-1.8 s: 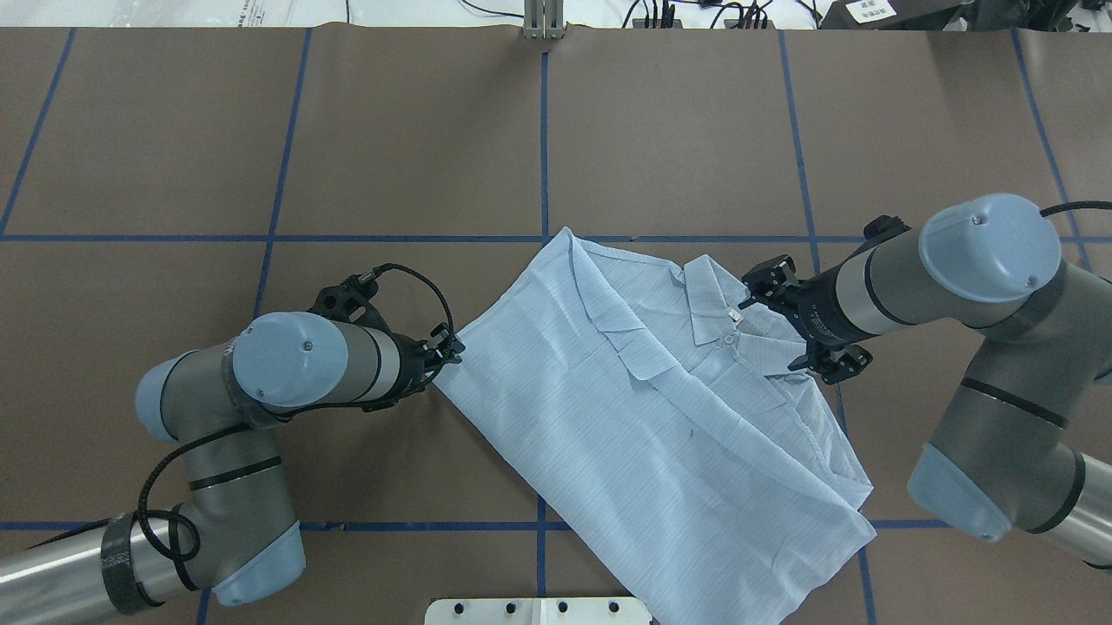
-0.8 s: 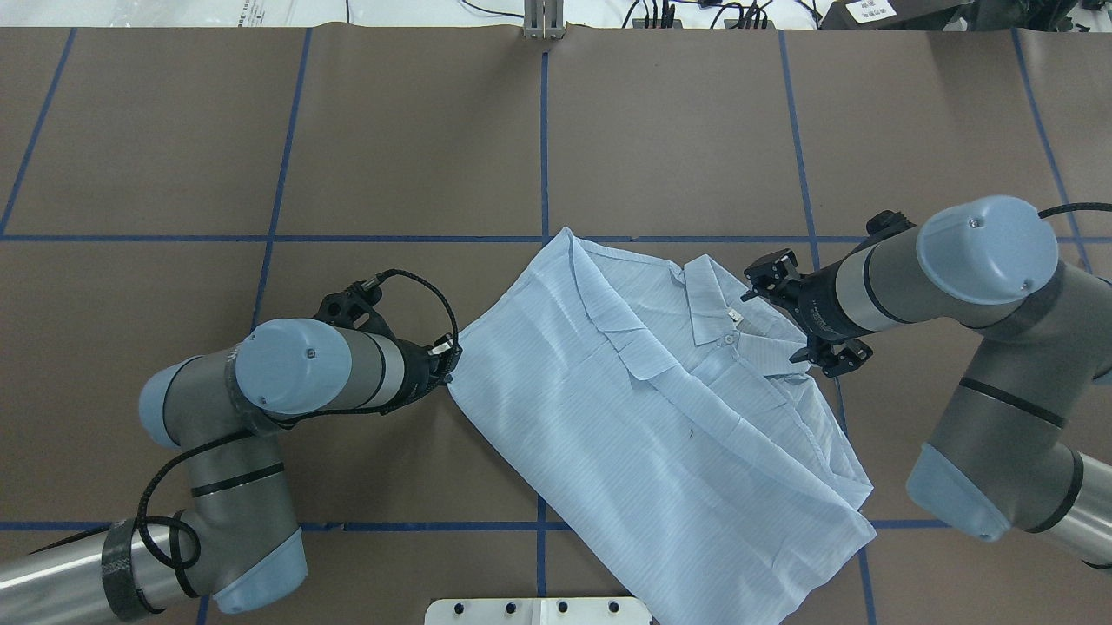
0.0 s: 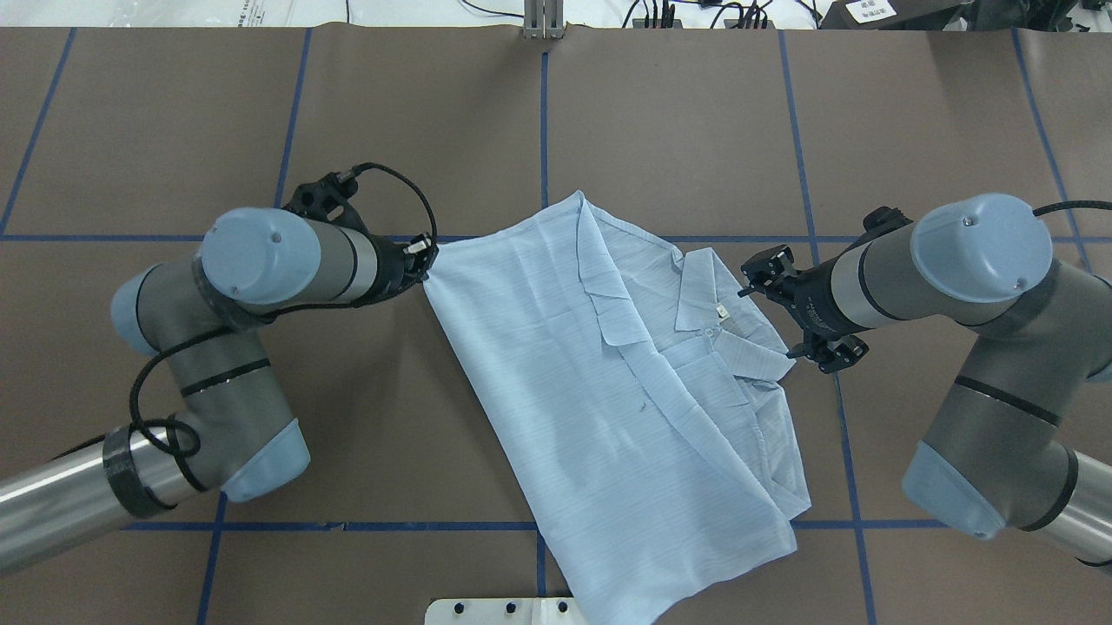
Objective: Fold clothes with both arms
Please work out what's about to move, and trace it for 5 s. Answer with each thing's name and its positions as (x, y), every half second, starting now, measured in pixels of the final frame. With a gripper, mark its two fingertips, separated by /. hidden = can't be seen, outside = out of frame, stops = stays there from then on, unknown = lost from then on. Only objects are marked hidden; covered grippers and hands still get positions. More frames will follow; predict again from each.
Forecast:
light blue collared shirt: (619, 399) (558, 334) stops
robot's left gripper: (420, 219)/(420, 218) (447, 134)/(448, 133) (414, 168)/(448, 143) (373, 202)/(416, 171) stops
robot's right gripper: (744, 295)/(788, 350) (736, 296)/(780, 351) (695, 302)/(745, 351) (624, 381)/(687, 406) (590, 435)/(659, 428) (601, 443)/(666, 426) (603, 445)/(667, 426) (657, 420)/(719, 399) (726, 419)/(792, 400) (673, 432)/(743, 435) (610, 448)/(668, 491)

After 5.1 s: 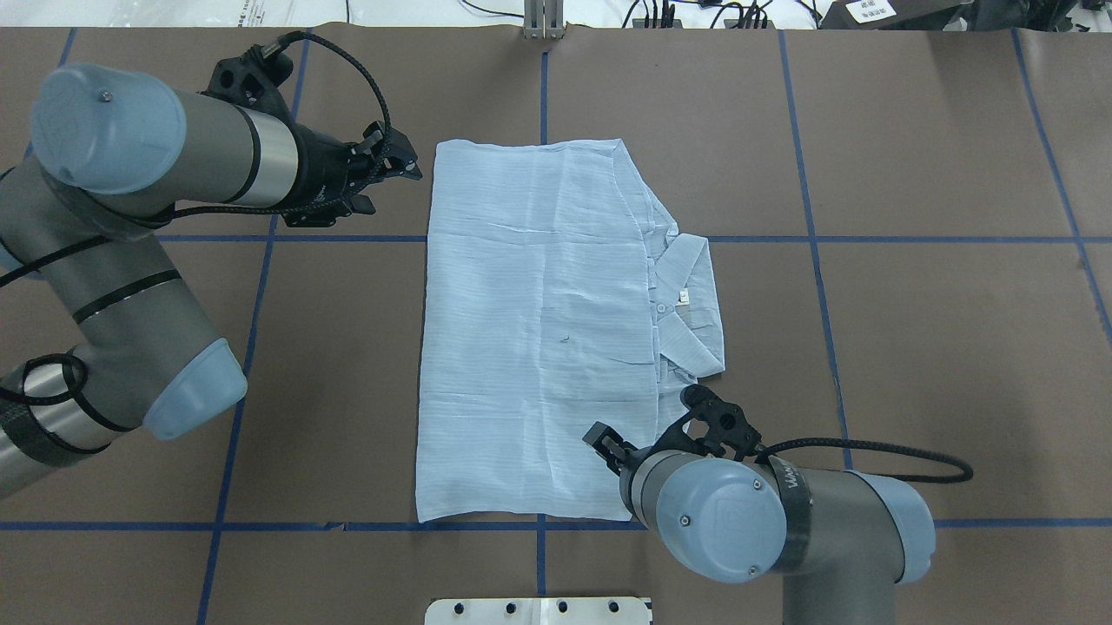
robot's left gripper: (373, 204)/(416, 172) (371, 204)/(414, 173) (371, 204)/(414, 173) (371, 204)/(414, 173) (371, 204)/(414, 173) (372, 203)/(415, 171) (378, 214)/(421, 183) (414, 336)/(455, 305) (412, 436)/(452, 405) (414, 489)/(453, 457) (421, 512)/(456, 483)
robot's right gripper: (606, 448)/(662, 494) (606, 443)/(646, 502) (611, 443)/(649, 500) (620, 445)/(654, 496) (630, 450)/(661, 496) (641, 469)/(647, 478) (645, 472)/(645, 473) (654, 473)/(654, 473) stops

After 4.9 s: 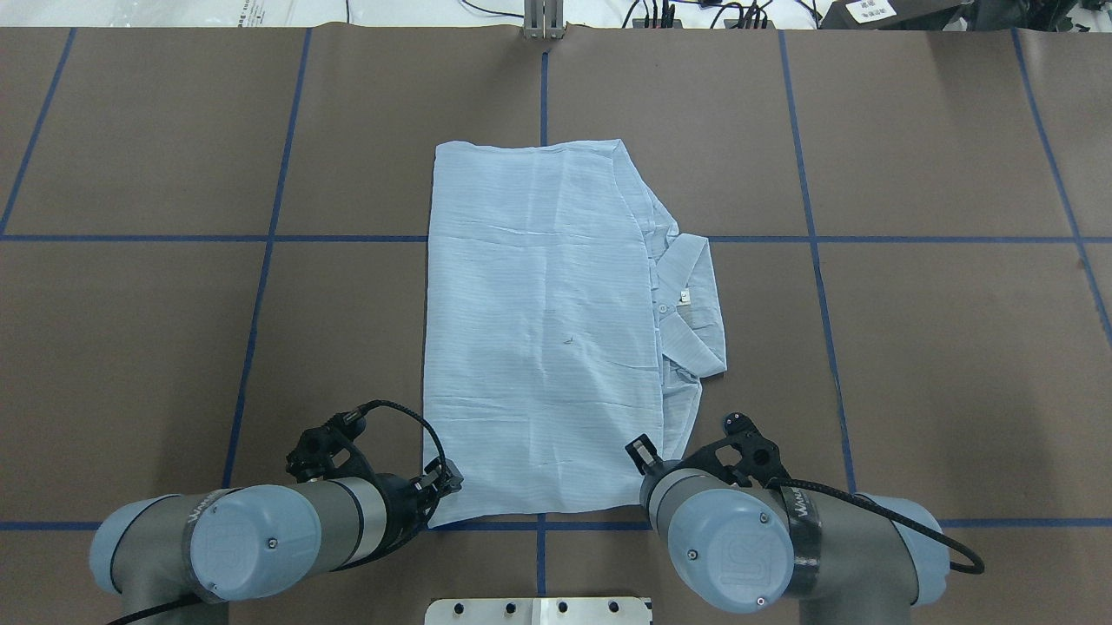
light blue collared shirt: (556, 326) (556, 326) (559, 330) (568, 350) (568, 324) (568, 298) (566, 292) (563, 283) stops
robot's left gripper: (420, 510)/(456, 480) (437, 508)/(449, 498) (455, 500)/(455, 499) (466, 480)/(467, 479) (454, 365)/(455, 364) (445, 268)/(446, 268) (455, 218)/(455, 217) (459, 187)/(459, 186) (438, 168)/(446, 161) (418, 164)/(448, 139) (377, 163)/(411, 146)
robot's right gripper: (654, 476)/(654, 477) (654, 476)/(654, 477) (652, 478)/(652, 479) (666, 470)/(667, 471) (675, 390)/(676, 391) (666, 305)/(667, 306) (654, 258)/(654, 258) (641, 217)/(641, 217) (639, 174)/(657, 196) (651, 137)/(691, 181) (747, 122)/(796, 160)

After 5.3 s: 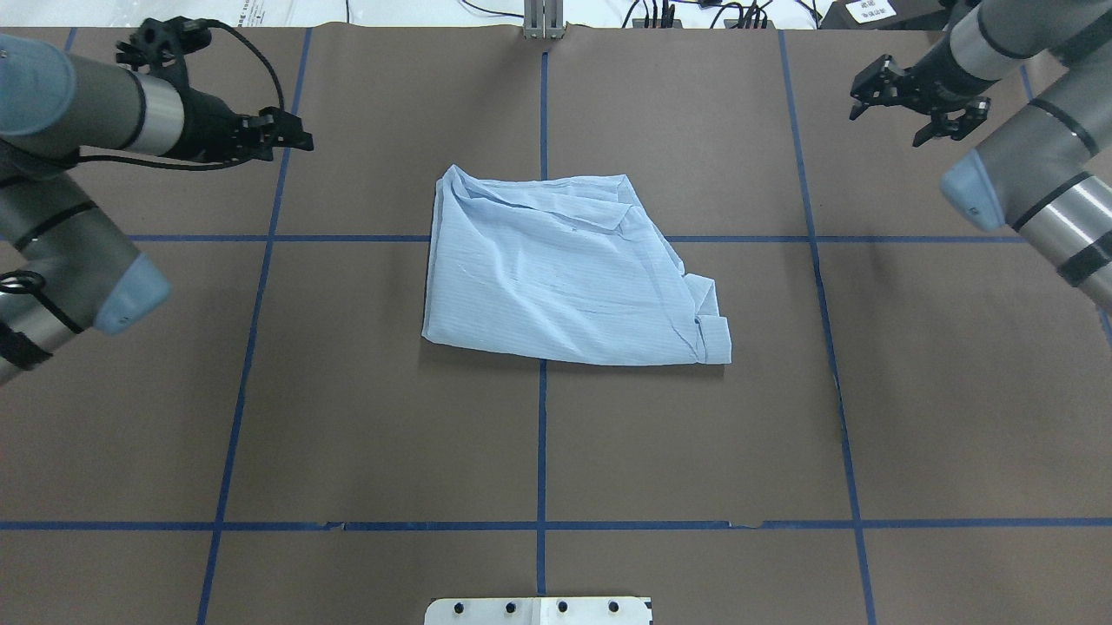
robot's left gripper: (271, 151)/(308, 142) (17, 126)/(75, 142) outside outside outside outside outside outside stops
robot's right gripper: (858, 117)/(916, 140) (1022, 127)/(1085, 133) (1106, 147)/outside outside (1107, 197)/outside (1098, 208)/outside (1091, 207)/outside (1089, 213)/outside (1107, 222)/outside outside outside

